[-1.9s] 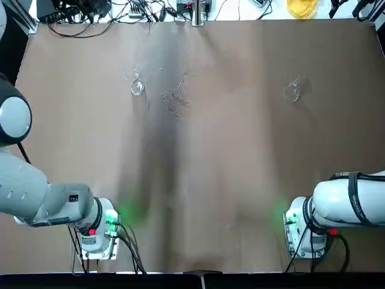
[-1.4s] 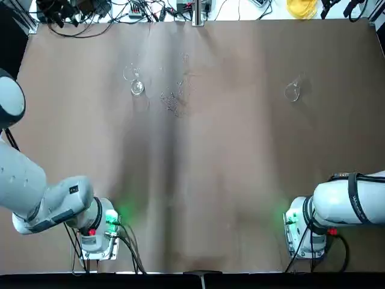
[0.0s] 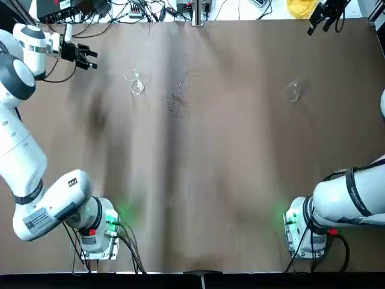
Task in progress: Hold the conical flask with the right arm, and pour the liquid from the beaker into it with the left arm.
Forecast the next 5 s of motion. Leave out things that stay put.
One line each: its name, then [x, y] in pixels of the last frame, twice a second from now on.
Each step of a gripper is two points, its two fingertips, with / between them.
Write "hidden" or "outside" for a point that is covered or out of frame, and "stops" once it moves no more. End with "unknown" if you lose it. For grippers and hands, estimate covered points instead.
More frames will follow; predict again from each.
clear glass beaker: [134, 80] [134, 80] [134, 80] [137, 78] [138, 79] [138, 79] [140, 79] [142, 79] [144, 78] stops
left gripper: [97, 66]/[97, 55] [108, 73]/[109, 59] [119, 80]/[121, 64] [129, 81]/[131, 64] [131, 85]/[133, 67] [133, 91]/[136, 74] [137, 92]/[140, 74] [141, 91]/[143, 74] [144, 91]/[145, 73] stops
right gripper: [309, 34]/[325, 31] [315, 38]/[325, 41] [321, 42]/[325, 50] [319, 52]/[325, 64] [310, 64]/[318, 80] [306, 71]/[313, 87] [304, 73]/[310, 88] [303, 70]/[308, 86] [302, 67]/[306, 83] [300, 69]/[303, 83] [297, 73]/[300, 85]

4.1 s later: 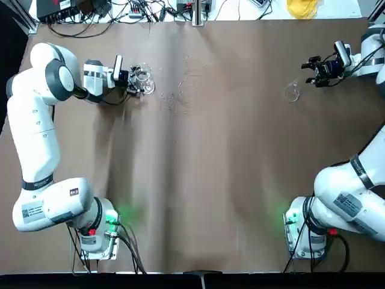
clear glass beaker: [145, 78] [146, 78] [147, 78] [147, 78] [149, 63] [154, 47] [162, 42] [169, 41] [173, 41] [175, 43] [176, 43]
left gripper: [144, 91]/[146, 73] [146, 91]/[147, 73] [147, 91]/[149, 73] [147, 90]/[149, 73] [148, 76]/[151, 58] [153, 61]/[155, 43] [158, 55]/[162, 38] [164, 54]/[167, 38] [167, 53]/[170, 38] stops
right gripper: [301, 66]/[306, 82] [299, 70]/[303, 84] [296, 74]/[300, 85] [296, 76]/[298, 84] [297, 76]/[299, 83] [297, 76]/[300, 82] [298, 77]/[301, 82] [299, 77]/[302, 82] [299, 76]/[302, 82] [301, 74]/[303, 82] [301, 73]/[303, 82]

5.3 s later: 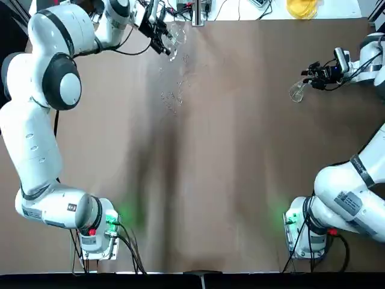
clear glass beaker: [176, 42] [175, 41] [175, 41] [174, 40] [177, 43] [184, 44] [191, 49] [198, 53] [205, 58] [205, 61] [204, 64]
clear conical flask: [299, 89] [298, 90] [298, 90] [297, 89] [285, 85] [269, 80] [254, 80] [238, 79] [224, 80] [219, 84] [216, 88]
left gripper: [170, 54]/[173, 39] [169, 53]/[172, 37] [169, 53]/[172, 37] [168, 52]/[171, 37] [171, 55]/[174, 39] [177, 56]/[180, 41] [184, 60]/[187, 45] [192, 65]/[194, 49] [199, 69]/[200, 54] [199, 73]/[200, 58] [199, 76]/[199, 60]
right gripper: [301, 73]/[303, 82] [301, 73]/[303, 82] [300, 73]/[302, 81] [299, 72]/[301, 80] [288, 67]/[290, 75] [271, 61]/[273, 69] [255, 61]/[256, 69] [239, 62]/[240, 69] [225, 63]/[224, 70] [220, 67]/[219, 74] [216, 70]/[215, 78]

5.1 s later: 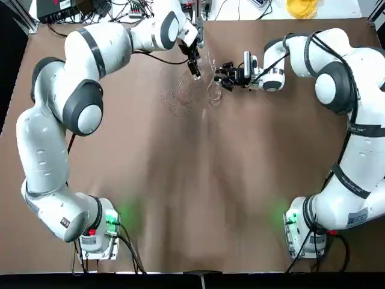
clear glass beaker: [203, 64] [202, 67] [202, 70] [200, 72] [199, 71] [199, 72] [200, 72] stops
left gripper: [199, 76]/[199, 61] [198, 79]/[199, 63] [197, 81]/[198, 66] [196, 83]/[197, 67] [196, 82]/[196, 67] [195, 82]/[195, 67] stops

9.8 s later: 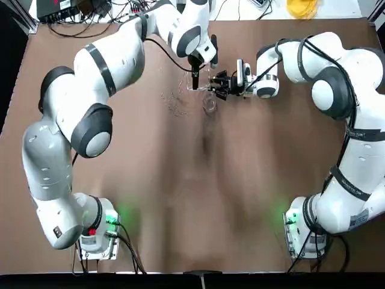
clear glass beaker: [198, 79] [203, 71] [204, 64] [183, 59] [162, 54] [147, 62] [141, 78] [138, 81] stops
clear conical flask: [209, 98] [209, 98] [210, 98] [214, 94] [218, 90] [222, 86] [235, 82] [267, 79] [282, 82] [296, 85] [297, 86]
left gripper: [195, 90]/[196, 74] [199, 82]/[200, 66] [200, 75]/[201, 59] [179, 69]/[181, 53] [158, 64]/[161, 47] [144, 71]/[147, 54] [138, 88]/[141, 70] [136, 92]/[139, 74] [121, 84]/[124, 67] [107, 75]/[110, 59] [103, 57]/[102, 46]
right gripper: [209, 80]/[208, 89] [209, 80]/[208, 89] [209, 80]/[209, 89] [214, 76]/[213, 84] [219, 72]/[218, 80] [223, 68]/[222, 76] [236, 64]/[235, 72] [268, 62]/[268, 71] [284, 65]/[283, 73] [299, 68]/[299, 76] [302, 67]/[301, 77]

